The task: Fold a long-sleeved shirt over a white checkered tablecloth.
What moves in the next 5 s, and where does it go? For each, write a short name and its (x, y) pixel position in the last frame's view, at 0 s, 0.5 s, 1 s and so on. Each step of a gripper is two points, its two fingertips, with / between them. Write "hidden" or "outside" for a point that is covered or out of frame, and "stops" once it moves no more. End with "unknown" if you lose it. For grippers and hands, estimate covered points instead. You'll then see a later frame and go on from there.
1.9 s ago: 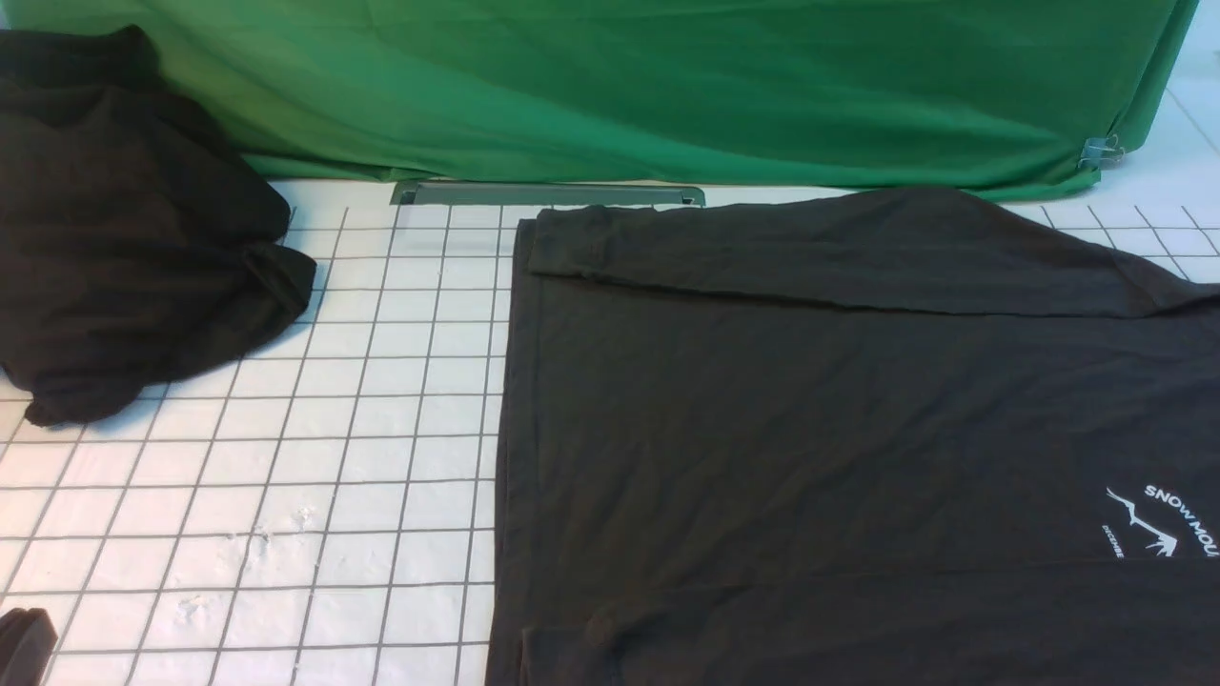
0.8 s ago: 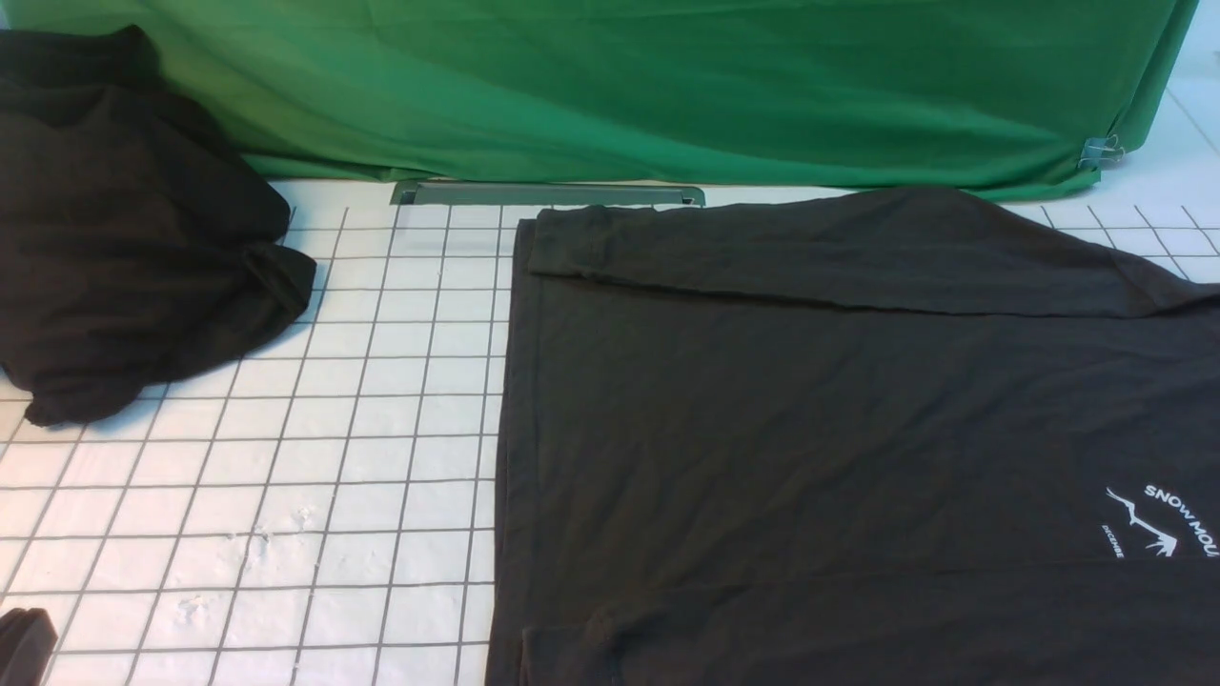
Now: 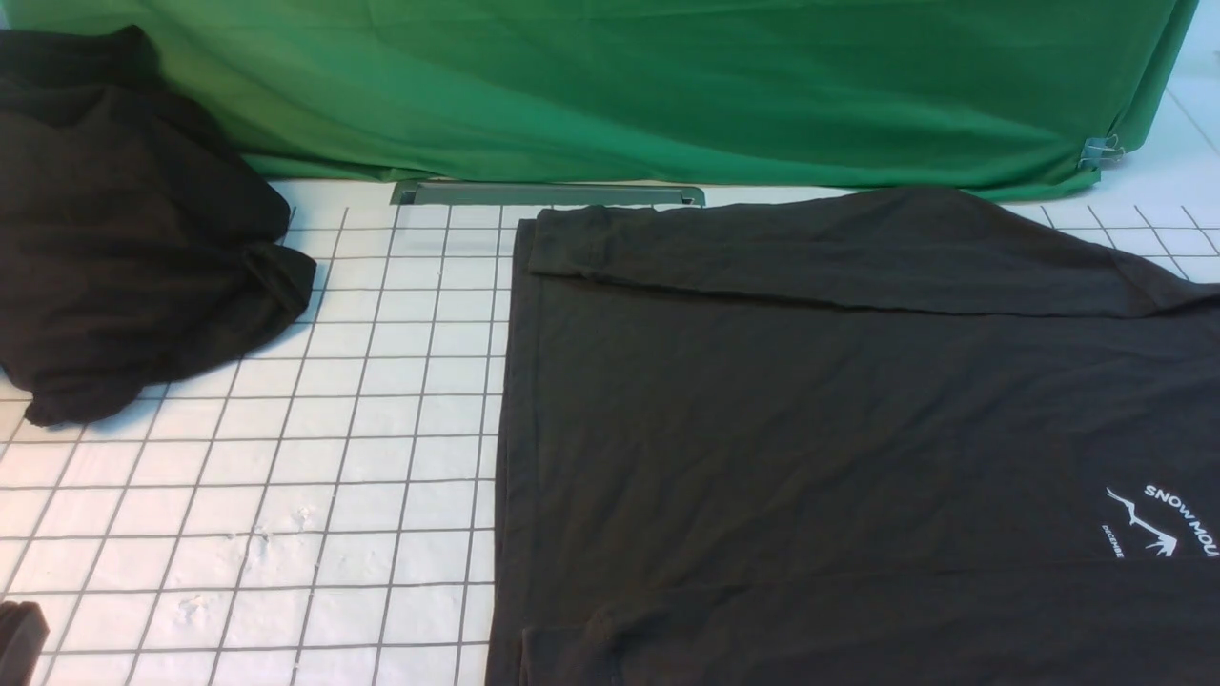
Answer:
robot's left gripper: (27, 622)/(27, 622) (26, 620)/(27, 620) (71, 595)/(71, 594) outside (237, 520)/(238, 519) (490, 652)/(504, 653) (519, 635)/(574, 642) (553, 653)/(555, 654) (627, 398)/(629, 398) (590, 313)/(593, 312) (544, 215)/(589, 189)

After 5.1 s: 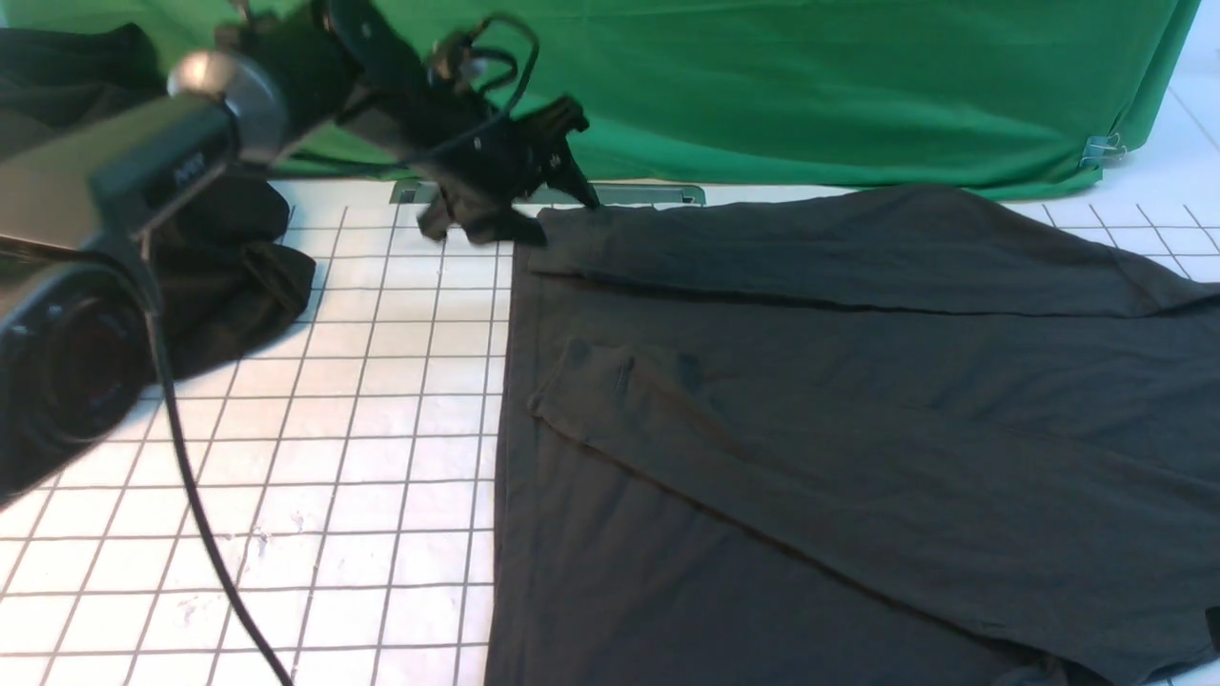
robot's left gripper: (550, 237)/(593, 204) (575, 279)/(602, 246) (586, 275)/(587, 274) (594, 172)/(595, 171) (601, 418)/(602, 417) (543, 487)/(586, 483) (449, 628)/(532, 633) outside outside outside (456, 684)/(459, 684)
robot's right gripper: outside outside (1218, 613)/outside (1218, 610)/outside (1217, 606)/outside (1216, 604)/outside (1210, 599)/outside (1207, 596)/outside (1202, 619)/outside outside outside/(1090, 619)

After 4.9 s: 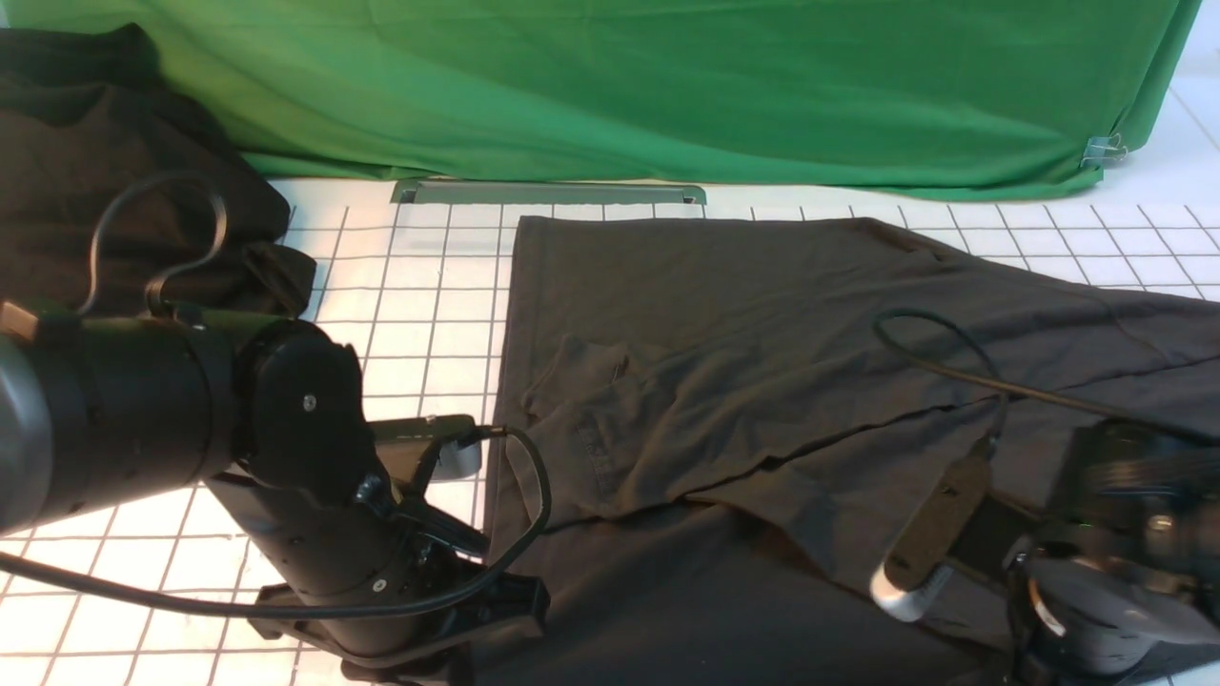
dark long-sleeved shirt: (844, 461) (844, 461) (844, 461) (846, 486) (844, 475) (839, 433) (823, 388) stops
robot's left gripper: outside (463, 682)/(466, 682) outside outside (510, 577)/(513, 577) (510, 332)/(513, 331) (499, 249)/(501, 248) (497, 301)/(501, 299) (454, 254)/(498, 221) (444, 189)/(500, 152) (444, 195)/(501, 161)
robot's right gripper: outside/(1091, 613) outside/(1086, 639) (1110, 682)/(1113, 676) outside (1193, 588)/(1198, 584) (1108, 338)/(1113, 336) (989, 263)/(993, 261) (936, 282)/(942, 279) (994, 187)/(1054, 163) outside outside

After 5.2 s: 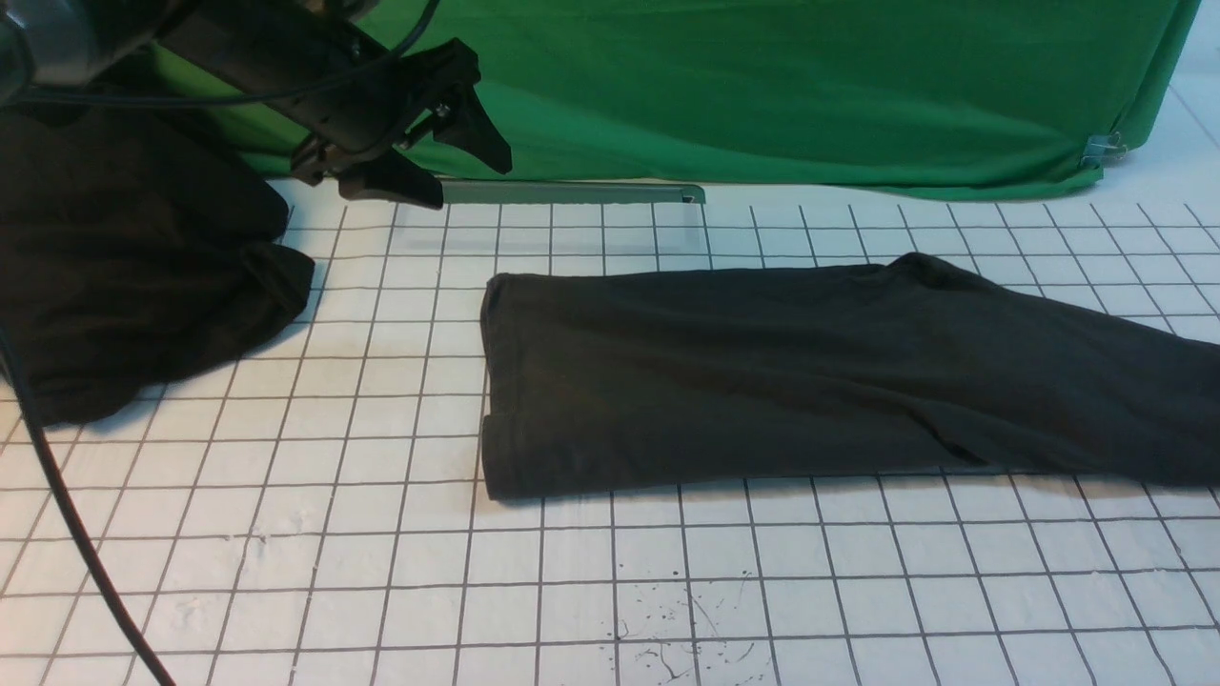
dark long-sleeved shirt: (820, 379) (835, 376) (839, 380) (839, 381) (840, 381) (864, 380) (841, 375) (791, 382) (778, 385) stops
robot's left gripper: (444, 194)/(501, 160) (443, 185)/(500, 152) (441, 184)/(498, 151) (440, 185)/(497, 152) (439, 184)/(495, 154) (410, 158)/(413, 156) (384, 157)/(385, 156) (382, 158)/(382, 158) (373, 149)/(374, 149) (461, 404)/(499, 396) (536, 487)/(601, 475)
robot's right gripper: outside outside outside outside outside outside (1092, 137)/(1095, 137) (640, 279)/(651, 278) (663, 268)/(726, 245) (1064, 347)/(1092, 339) (979, 501)/(1053, 481)

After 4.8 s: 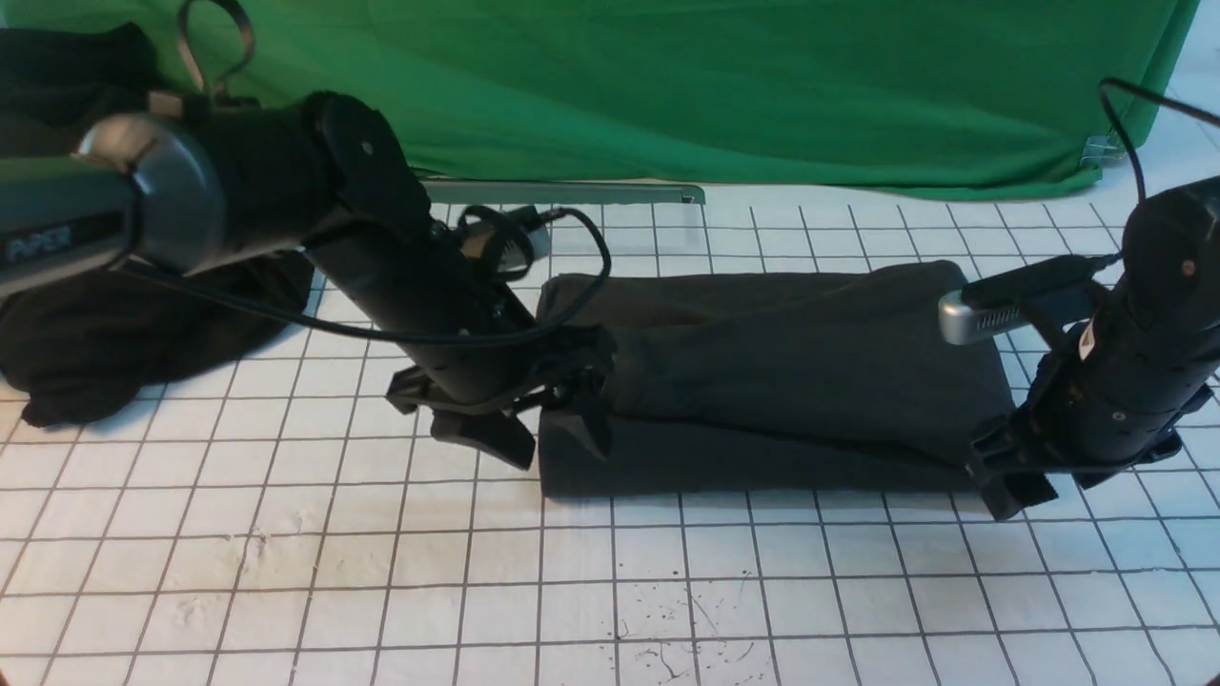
dark long-sleeved shirt: (778, 385) (778, 385) (814, 421) (827, 509) stops
robot's left gripper: (533, 454)/(597, 443) (556, 479)/(604, 466) (584, 496)/(584, 496) (576, 611)/(578, 610) (544, 573)/(608, 573) (534, 479)/(592, 482) (552, 474)/(575, 475) (559, 441)/(582, 441) (551, 440)/(577, 441) (550, 435)/(578, 436) (546, 407)/(575, 408)
robot's right gripper: (996, 496)/(1073, 474) (977, 492)/(1032, 481) (1062, 514)/(1066, 513) (1090, 641)/(1106, 638) (1143, 587)/(1216, 571) outside outside outside outside outside outside

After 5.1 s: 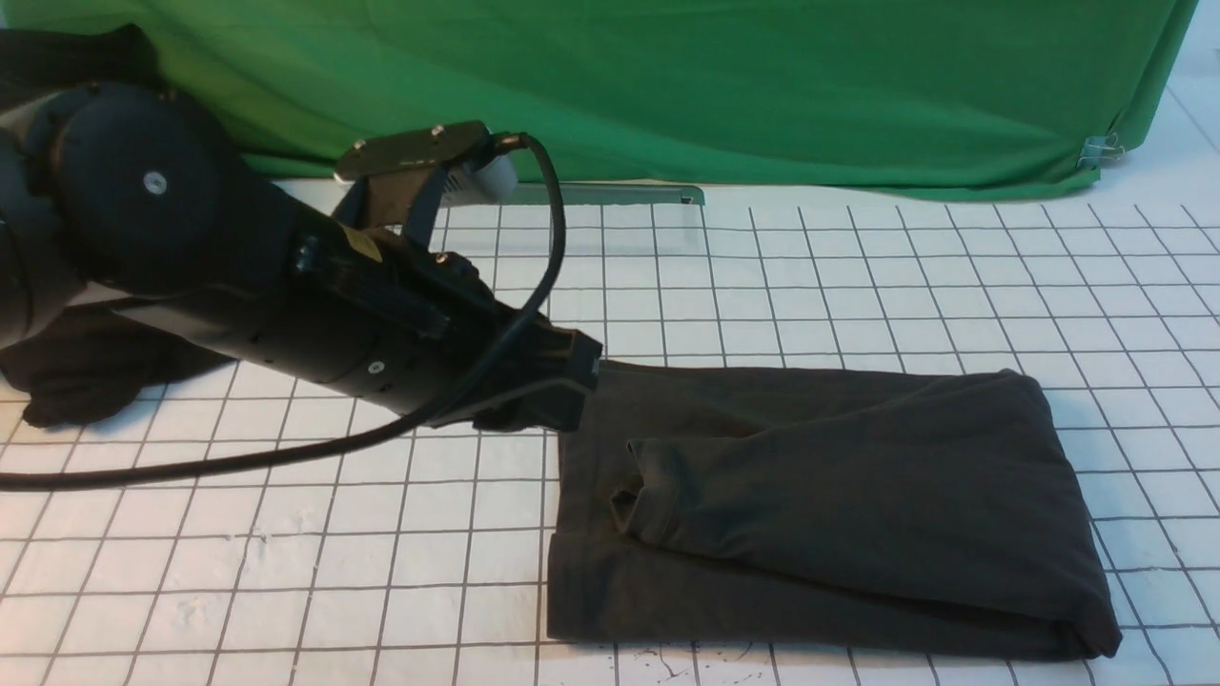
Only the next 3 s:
robot's left gripper: (544, 406)/(573, 407) (317, 413)/(317, 413) (64, 308)/(64, 308) (201, 509)/(201, 510) (38, 576)/(38, 576) (45, 627)/(46, 627) (46, 628)/(47, 629)

